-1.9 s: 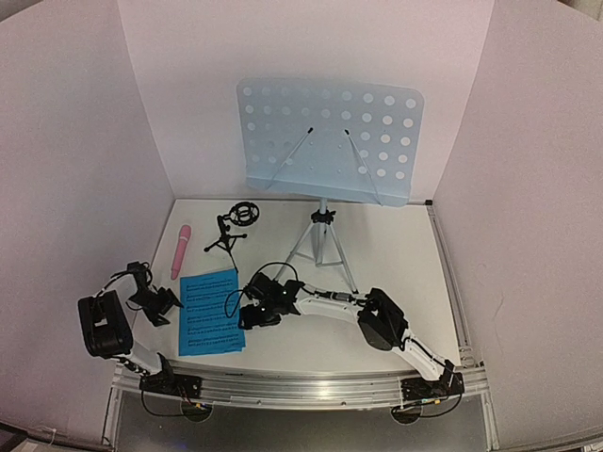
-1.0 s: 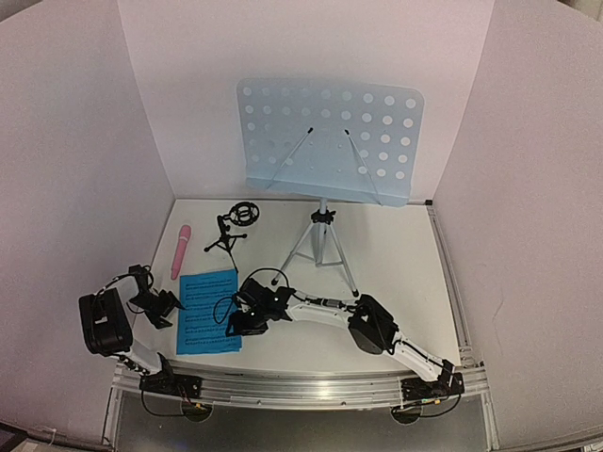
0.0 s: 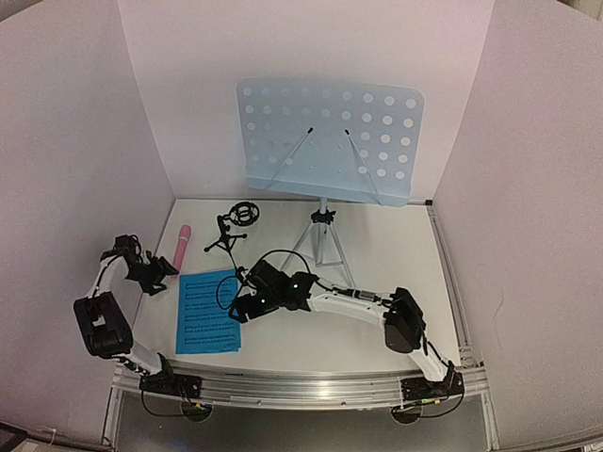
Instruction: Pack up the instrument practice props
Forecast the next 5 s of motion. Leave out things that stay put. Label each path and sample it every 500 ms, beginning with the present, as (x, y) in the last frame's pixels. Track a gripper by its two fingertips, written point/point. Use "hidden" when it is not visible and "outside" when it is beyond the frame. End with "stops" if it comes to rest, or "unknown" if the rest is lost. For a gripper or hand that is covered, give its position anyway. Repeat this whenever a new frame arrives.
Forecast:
left gripper: (167, 287)/(178, 273) (208, 254)/(206, 241) (251, 237)/(242, 222) (293, 228)/(283, 210) (324, 219)/(312, 199) (331, 212)/(320, 197) (329, 207)/(324, 198) (327, 208)/(323, 200) (328, 212)/(323, 204) stops
right gripper: (229, 315)/(236, 321) (280, 302)/(291, 312) (311, 285)/(323, 297) (332, 267)/(344, 279) (346, 253)/(359, 265) (342, 250)/(357, 262) (341, 235)/(358, 246) (341, 223)/(357, 228) (338, 221)/(351, 218) (330, 220)/(337, 216) (326, 219)/(328, 213)

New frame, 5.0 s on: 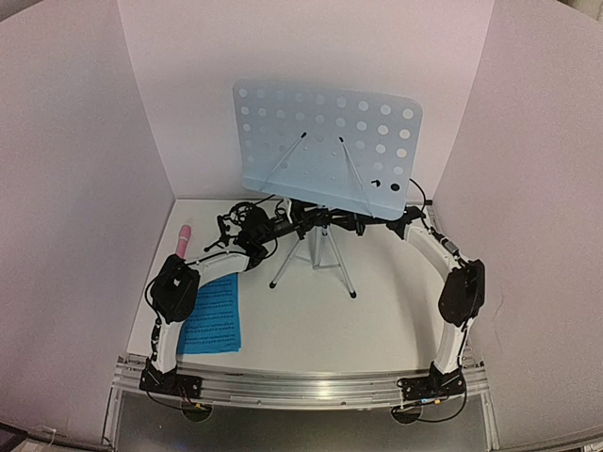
right gripper: (326, 219)/(328, 213) (326, 218)/(328, 214) (326, 218)/(327, 214) (325, 218)/(326, 215) (330, 217)/(332, 212) (341, 213)/(344, 208) (340, 220)/(341, 207) (328, 223)/(330, 207) (323, 218)/(324, 212) stops

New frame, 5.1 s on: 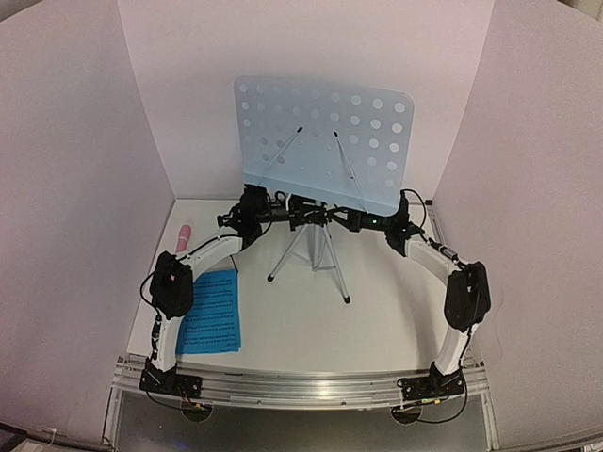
left gripper: (326, 211)/(325, 203) (326, 211)/(325, 203) (326, 211)/(325, 203) (325, 211)/(324, 203) (321, 214)/(317, 201) (317, 216)/(311, 200) (320, 213)/(309, 199) (325, 204)/(308, 195) (330, 206)/(316, 198) (326, 207)/(320, 201) (321, 201)/(314, 196)
right gripper: (327, 215)/(327, 211) (329, 221)/(333, 211) (334, 233)/(346, 215) (320, 253)/(331, 252) (318, 254)/(327, 253) (318, 251)/(326, 252) (318, 249)/(326, 250) (317, 247)/(326, 250) (317, 248)/(327, 250) (321, 251)/(330, 250) (321, 245)/(329, 243)

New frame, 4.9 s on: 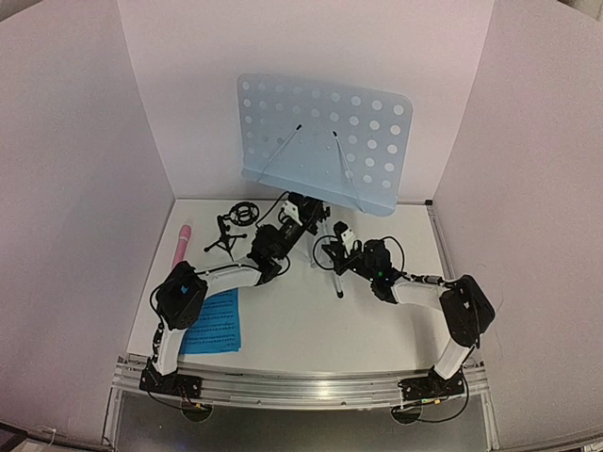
light blue music stand: (321, 162) (313, 151) (321, 141) (329, 163) (333, 186) (328, 227) (327, 243) (338, 242) (341, 236) stops
left gripper: (321, 202)/(315, 197) (318, 192)/(311, 187) (323, 180)/(316, 176) (333, 199)/(331, 192) (337, 217)/(336, 211) (333, 252)/(331, 246) (332, 268)/(330, 262) (345, 273)/(343, 267) (328, 279)/(329, 273) (313, 287)/(317, 282) (290, 290)/(295, 284)
right gripper: (321, 246)/(329, 244) (319, 237)/(327, 235) (320, 230)/(328, 229) (329, 251)/(336, 250) (331, 269)/(337, 267) (330, 294)/(336, 290) (330, 302)/(336, 297) (338, 292)/(344, 287) (334, 290)/(339, 285) (336, 288)/(341, 284) (340, 288)/(345, 283)

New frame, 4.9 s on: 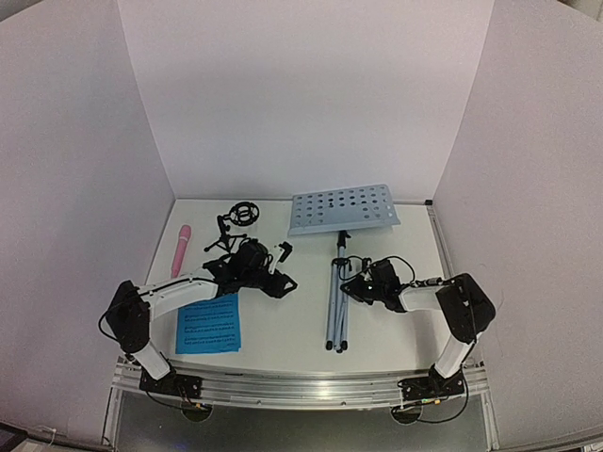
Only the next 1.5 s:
left gripper: (293, 290)/(298, 284) (271, 286)/(277, 281) (246, 277)/(252, 271) (204, 273)/(210, 259)
right gripper: (340, 288)/(345, 283) (339, 287)/(345, 283) (345, 286)/(352, 291) (363, 262)/(368, 278)

